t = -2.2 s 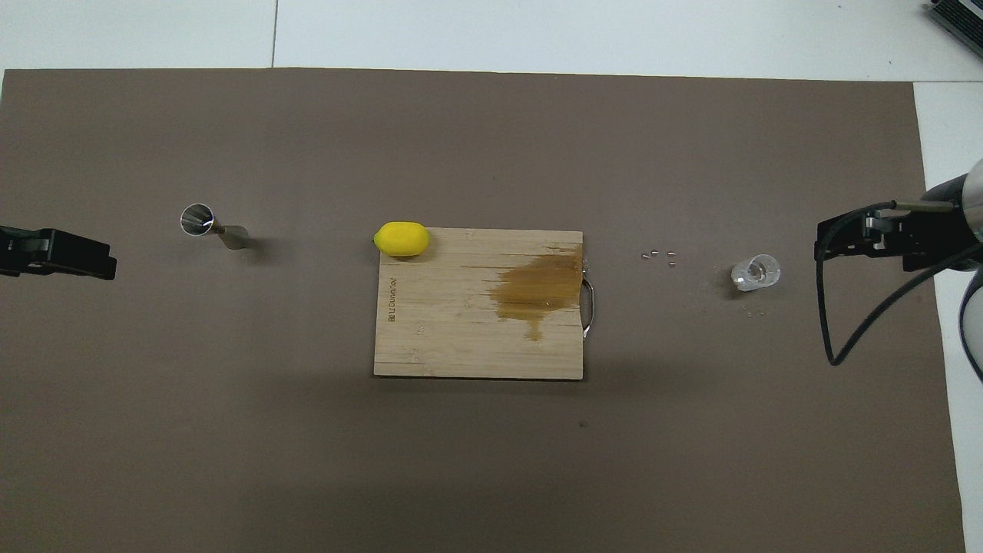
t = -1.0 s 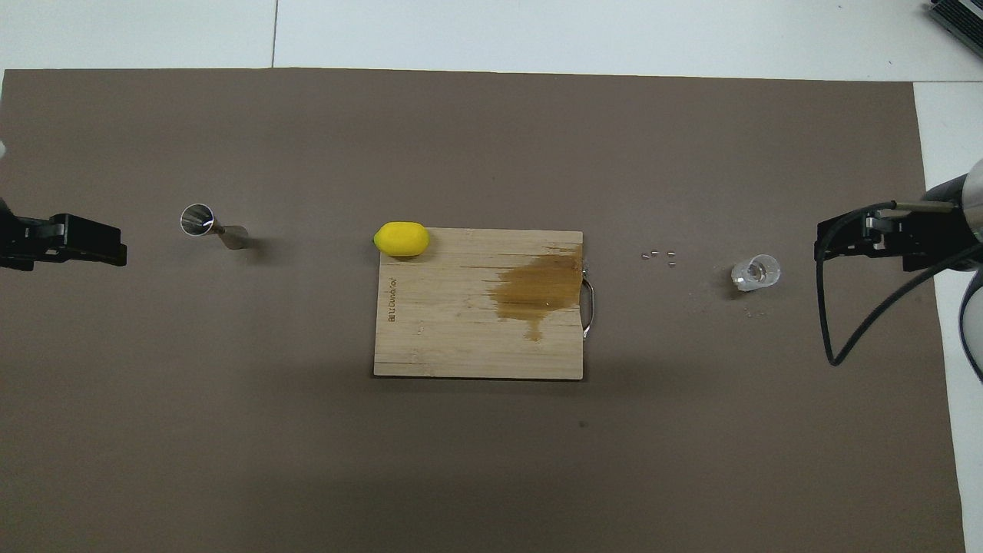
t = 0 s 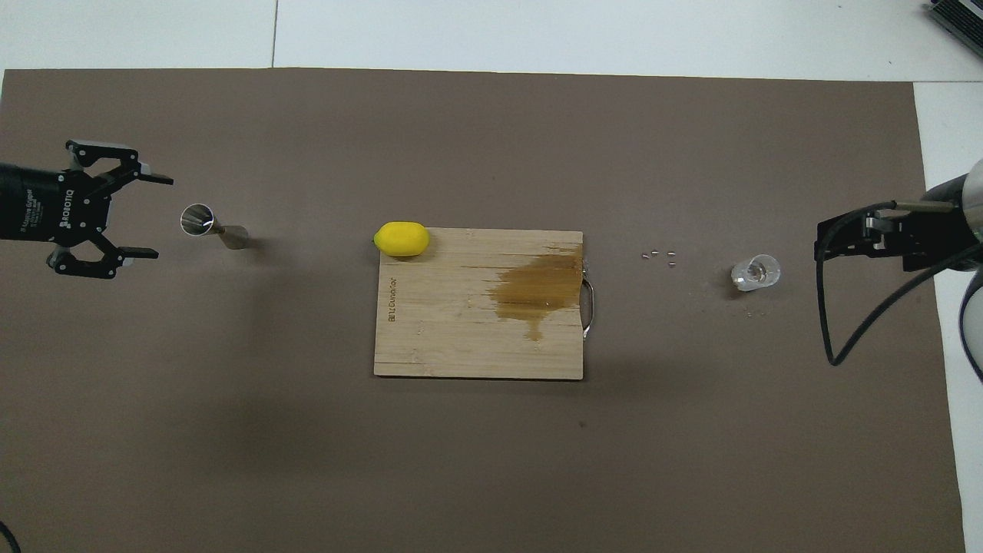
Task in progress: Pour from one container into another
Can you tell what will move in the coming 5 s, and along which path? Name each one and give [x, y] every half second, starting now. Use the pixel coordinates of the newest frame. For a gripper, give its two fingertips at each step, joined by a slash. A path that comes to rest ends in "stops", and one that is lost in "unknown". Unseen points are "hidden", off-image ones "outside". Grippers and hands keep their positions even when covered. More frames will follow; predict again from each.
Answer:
steel jigger: [214, 227] [214, 227] [214, 227] [214, 227] [214, 227] [214, 227] [214, 227] [216, 226] [282, 213] [384, 209] [482, 229]
robot's left gripper: [140, 164]/[162, 231] [143, 199]/[180, 249] [155, 215]/[189, 260] [163, 207]/[199, 247] [174, 204]/[209, 240] [179, 204]/[210, 235] [184, 204]/[212, 231] [193, 205]/[214, 225] [275, 181]/[293, 207] [418, 187]/[438, 213] [495, 216]/[514, 242]
robot's right gripper: [909, 260]/[824, 251] [909, 260]/[824, 251] [909, 260]/[824, 251] [909, 260]/[824, 251] [909, 260]/[824, 251] [909, 260]/[824, 251] [909, 260]/[824, 251] [921, 260]/[837, 250] [922, 260]/[838, 249] [922, 259]/[839, 246] [884, 263]/[824, 215]

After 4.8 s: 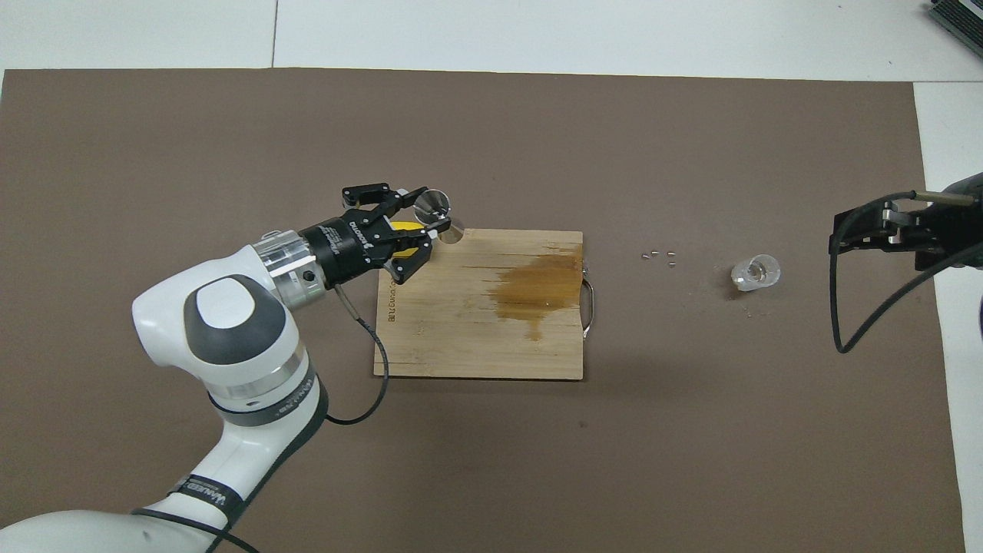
steel jigger: [438, 215] [530, 245] [542, 257] [542, 264] stops
small clear glass: [756, 273] [756, 273] [756, 273] [756, 273] [756, 273] [756, 273] [756, 276] [752, 270] [715, 245] [663, 235] [618, 233]
robot's left gripper: [468, 204]/[487, 229] [525, 225]/[544, 251] [537, 236]/[556, 262] [537, 241]/[555, 266] [531, 238]/[559, 278] [529, 240]/[563, 288] [496, 184]/[534, 239] [371, 114]/[394, 184] [240, 140]/[235, 206] [185, 175]/[137, 224] [144, 241]/[69, 264]
robot's right gripper: [917, 258]/[843, 226] [850, 274]/[812, 213] [815, 278]/[799, 217] [787, 292]/[776, 237] [779, 300]/[768, 248] [768, 302]/[758, 253] [755, 297]/[749, 259] [750, 286]/[745, 258] [713, 261]/[708, 232] [664, 254]/[658, 222] [608, 251]/[606, 219]

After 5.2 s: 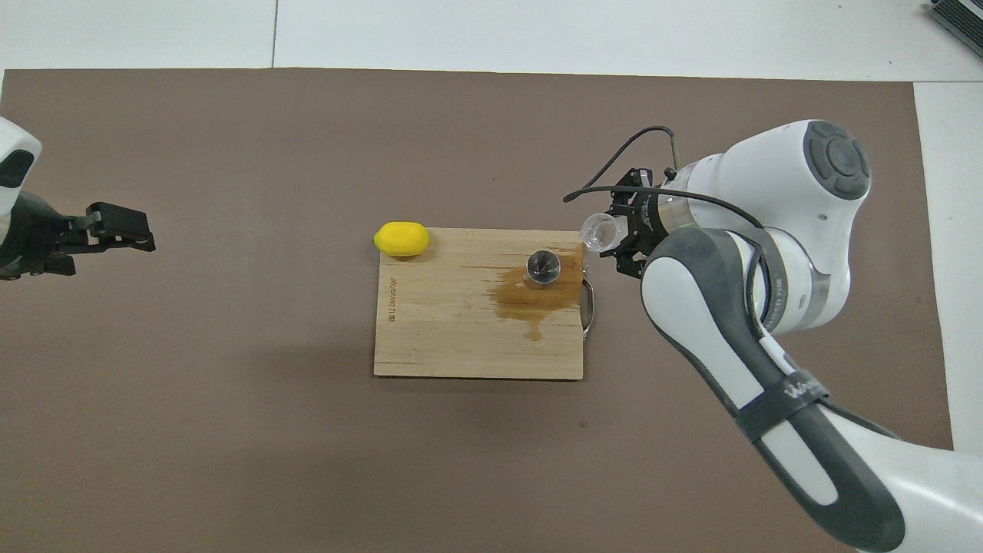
small clear glass: [601, 232] [563, 243] [559, 249] hidden hidden hidden hidden hidden [584, 240] [682, 239] [735, 263]
robot's left gripper: [123, 253]/[42, 268] [125, 255]/[41, 266] [96, 247]/[7, 260] [98, 248]/[9, 260] [105, 252]/[17, 264] stops
robot's right gripper: [595, 250]/[592, 217] [578, 258]/[572, 225] [585, 254]/[575, 222] [586, 255]/[572, 225] [595, 256]/[579, 226] [589, 260]/[574, 230] [587, 264]/[573, 233] [589, 261]/[579, 229] [608, 254]/[605, 221] [678, 258]/[679, 228] [729, 279]/[727, 250]

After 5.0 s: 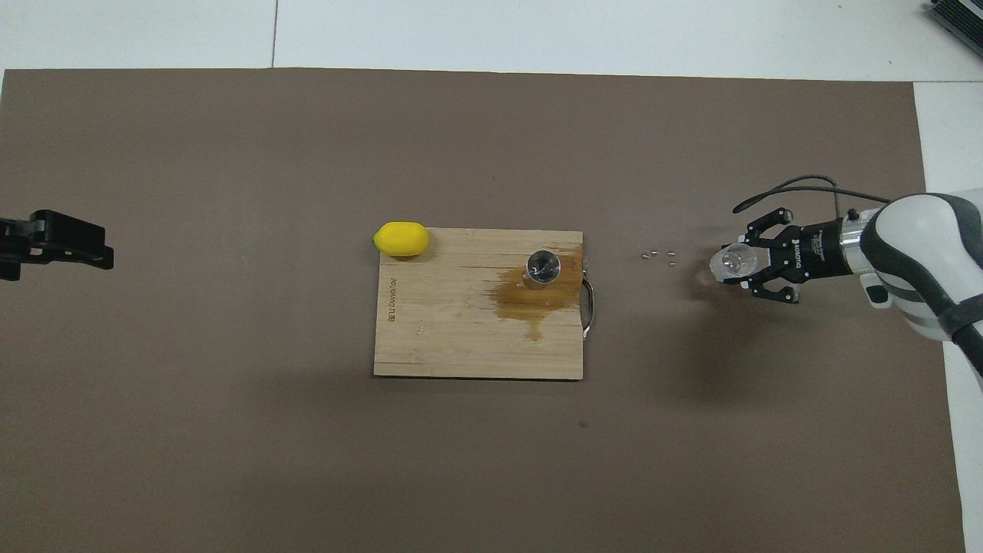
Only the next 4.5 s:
small clear glass: [734, 263] [751, 275] stops
robot's right gripper: [727, 278]/[725, 249] [747, 289]/[744, 261] [761, 300]/[758, 253] [820, 302]/[809, 248] [811, 296]/[773, 252] [779, 280]/[718, 263] [840, 243]/[762, 230] [885, 263]/[800, 255] [894, 266]/[808, 261] [892, 267]/[807, 261]

